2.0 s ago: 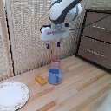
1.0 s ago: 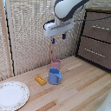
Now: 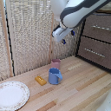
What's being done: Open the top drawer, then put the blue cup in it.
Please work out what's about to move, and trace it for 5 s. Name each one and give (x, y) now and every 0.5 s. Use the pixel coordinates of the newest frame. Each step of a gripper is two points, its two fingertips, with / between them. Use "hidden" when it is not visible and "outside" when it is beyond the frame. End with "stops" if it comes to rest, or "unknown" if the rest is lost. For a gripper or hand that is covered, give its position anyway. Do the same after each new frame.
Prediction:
brown fabric drawer with silver handle: (98, 26) (98, 26) (98, 26) (98, 26) (98, 26) (98, 26) (98, 26) (98, 26) (98, 26) (98, 27) (96, 28)
gripper: (73, 35)/(65, 42) (77, 36)/(70, 44) (78, 32)/(72, 41) (80, 29)/(75, 39) (83, 27)/(79, 37) (92, 22)/(88, 33) (101, 23)/(96, 33) (108, 23)/(103, 33) (105, 27)/(101, 34) (104, 28)/(103, 29) (98, 29)/(97, 31)

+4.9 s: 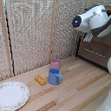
brown fabric drawer with silver handle: (97, 28) (95, 29) (94, 30) (93, 31) stops
gripper: (99, 29)/(98, 31) (94, 30)/(94, 32) (90, 32)/(89, 33) (88, 31)/(86, 37) (83, 30)/(80, 40) (84, 33)/(79, 42) (86, 36)/(80, 45) (88, 40)/(80, 48) (89, 44)/(79, 51) (87, 47)/(76, 52) (78, 50)/(67, 53)

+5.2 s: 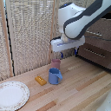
blue cup: (55, 76) (55, 76) (55, 76) (55, 76) (55, 76) (56, 76) (56, 70) (55, 63) (54, 52) (55, 38) (63, 26)
gripper: (75, 53)/(64, 56) (68, 61)/(58, 63) (65, 69)/(55, 70) (66, 73)/(56, 74) (64, 74)/(59, 75) (62, 74)/(61, 74) (62, 68)/(61, 68) (61, 61)/(61, 61) (61, 50)/(60, 51) (61, 38)/(60, 38) (66, 23)/(66, 23)

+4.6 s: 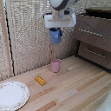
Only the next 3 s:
blue cup: (55, 36) (64, 23) (73, 11) (80, 1) hidden hidden hidden
gripper: (61, 35)/(60, 35) (68, 20)/(68, 20) (78, 5)/(78, 5) outside outside (101, 3)/(100, 3) outside

